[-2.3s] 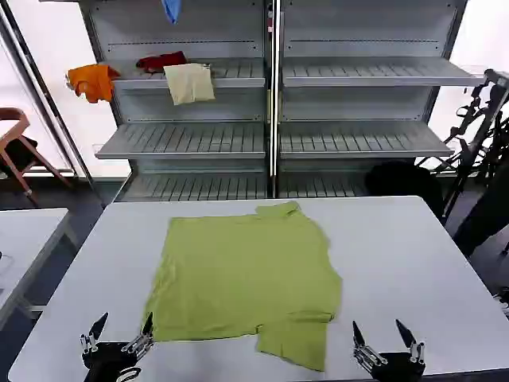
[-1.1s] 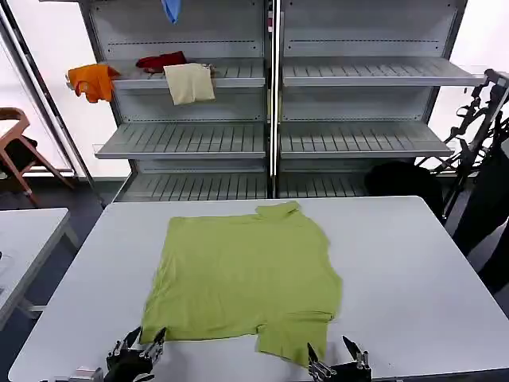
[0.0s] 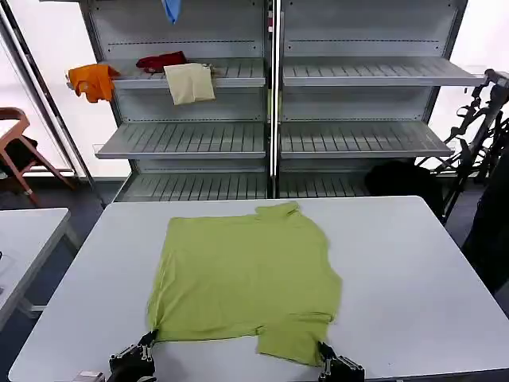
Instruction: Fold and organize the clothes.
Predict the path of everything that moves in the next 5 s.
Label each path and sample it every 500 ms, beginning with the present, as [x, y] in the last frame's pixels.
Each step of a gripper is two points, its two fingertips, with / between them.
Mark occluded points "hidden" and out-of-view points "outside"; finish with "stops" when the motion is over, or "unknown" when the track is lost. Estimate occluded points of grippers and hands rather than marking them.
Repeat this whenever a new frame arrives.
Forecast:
green T-shirt: [247, 280] [247, 278] [250, 275] [250, 275] [250, 275] [250, 275] [250, 275] [249, 272] [247, 263] [246, 255] [246, 251]
robot's left gripper: [157, 326]/[157, 326] [157, 309]/[157, 309] [157, 284]/[158, 284] [157, 281]/[157, 281] [158, 288]/[158, 288] [158, 289]/[158, 289] [157, 290]/[157, 290] [158, 288]/[159, 288] [160, 281]/[160, 281] [160, 270]/[161, 270] [165, 258]/[166, 258]
robot's right gripper: [320, 326]/[320, 326] [327, 299]/[327, 299] [329, 278]/[329, 278] [310, 307]/[342, 303] [307, 324]/[339, 323] [317, 329]/[317, 329] [314, 325]/[314, 325] [323, 305]/[323, 305] [328, 265]/[328, 265] [317, 248]/[317, 248] [308, 238]/[308, 238]

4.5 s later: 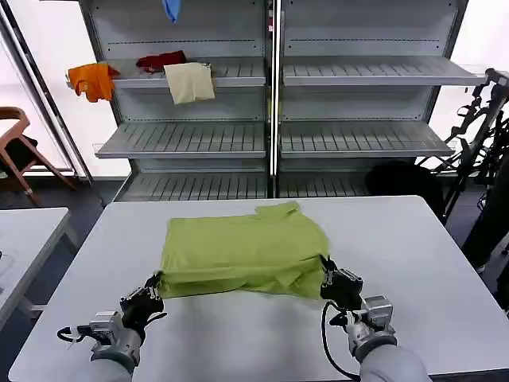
green T-shirt: [246, 255] [246, 251] [246, 251] [246, 252] [247, 253] [247, 253] [247, 253] [247, 253] [247, 254] [246, 261] [243, 275]
robot's left gripper: [160, 270]/[161, 270] [165, 258]/[166, 258] [169, 258]/[169, 258] [165, 266]/[165, 266] [150, 268]/[179, 270] [147, 269]/[177, 271] [149, 276]/[179, 277] [156, 278]/[171, 277] [166, 283]/[166, 283] [165, 282]/[165, 282] [154, 290]/[154, 290]
robot's right gripper: [317, 248]/[317, 248] [308, 238]/[308, 238] [307, 247]/[307, 247] [313, 257]/[313, 257] [310, 266]/[338, 260] [320, 264]/[350, 260] [319, 280]/[348, 277] [316, 281]/[335, 278] [325, 282]/[325, 282] [328, 279]/[328, 279] [328, 297]/[328, 297]

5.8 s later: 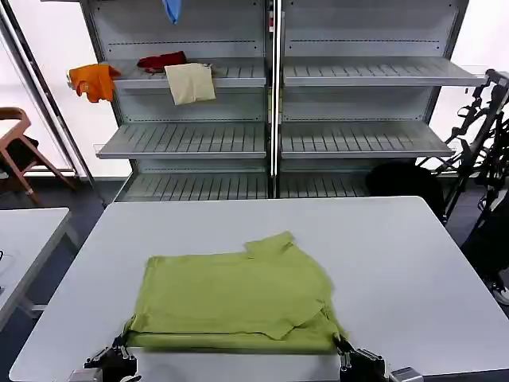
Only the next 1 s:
robot's left gripper: [108, 332]/[145, 330] [101, 326]/[141, 324] [128, 274]/[164, 274]
robot's right gripper: [318, 340]/[349, 332] [322, 333]/[355, 324] [319, 263]/[350, 256]

